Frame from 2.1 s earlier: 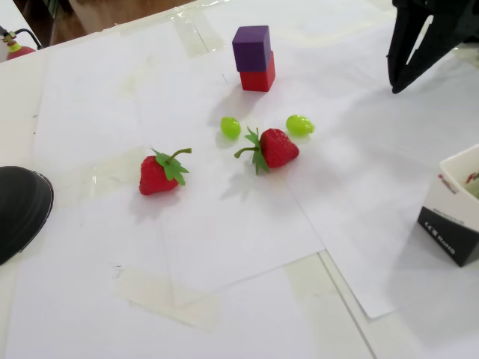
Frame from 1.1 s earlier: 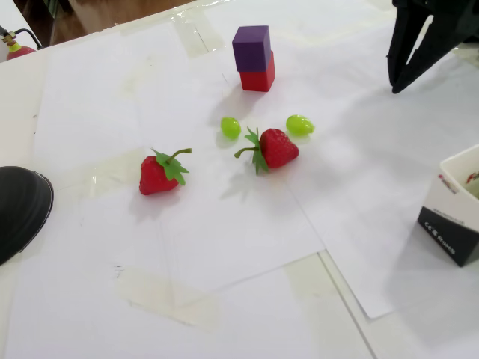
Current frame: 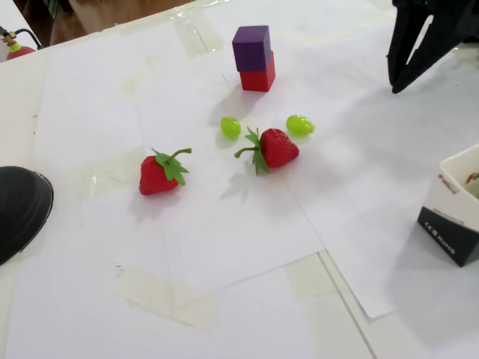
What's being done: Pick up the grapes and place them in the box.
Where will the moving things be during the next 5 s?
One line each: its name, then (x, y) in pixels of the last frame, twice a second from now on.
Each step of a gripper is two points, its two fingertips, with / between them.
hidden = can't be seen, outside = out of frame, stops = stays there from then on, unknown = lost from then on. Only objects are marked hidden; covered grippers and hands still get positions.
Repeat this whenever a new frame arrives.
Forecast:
green grape: (300, 125) (300, 125) (300, 125) (300, 125) (300, 125) (300, 125) (300, 125) (299, 127) (298, 128) (296, 131) (293, 132)
black robot gripper: (392, 85)/(395, 92) (391, 82)/(394, 89) (377, 65)/(380, 72) (331, 56)/(338, 65) (296, 96)/(318, 113) (286, 105)/(314, 131) (285, 115)/(308, 137) (292, 118)/(312, 138) (290, 122)/(310, 141) (291, 125)/(307, 143) (292, 125)/(307, 143)

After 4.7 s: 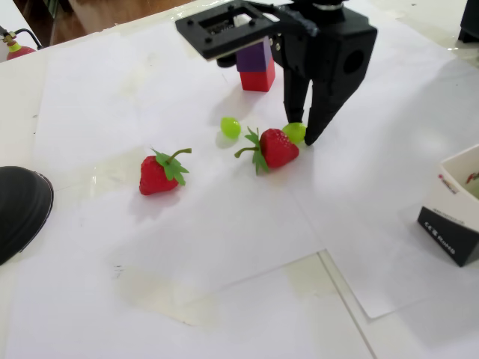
green grape: (294, 133) (293, 132) (291, 127) (292, 128) (314, 92) (361, 67) (478, 81) (477, 192) stops
black robot gripper: (294, 126)/(308, 144) (291, 124)/(305, 142) (272, 126)/(293, 147) (284, 126)/(300, 144) (308, 89)/(320, 107) (357, 63)/(365, 80) (478, 76)/(478, 90) (444, 147)/(478, 183) (342, 103)/(403, 139) (240, 87)/(290, 117) (208, 105)/(229, 128)

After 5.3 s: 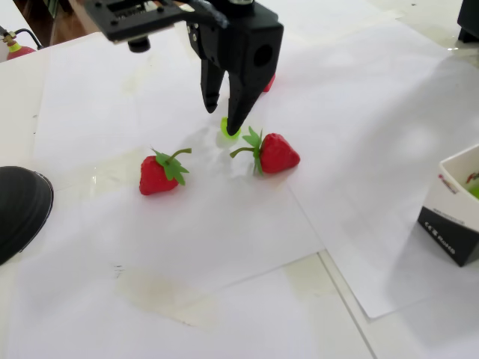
green grape: (231, 127) (231, 128) (230, 127) (232, 130) (234, 133) (238, 102) (287, 45) hidden hidden hidden hidden
black robot gripper: (211, 112)/(231, 135) (236, 117)/(251, 137) (222, 116)/(239, 141) (225, 123)/(239, 144) (228, 129)/(239, 147) (233, 98)/(245, 115) (278, 42)/(301, 64) outside outside outside (421, 140)/(478, 183)

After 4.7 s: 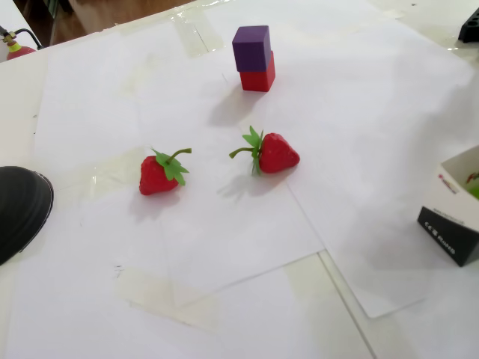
black robot gripper: outside (421, 140)/(478, 183) (406, 126)/(478, 165) (385, 100)/(425, 125) (364, 75)/(371, 86) (376, 78)/(379, 85) (394, 86)/(397, 93) stops

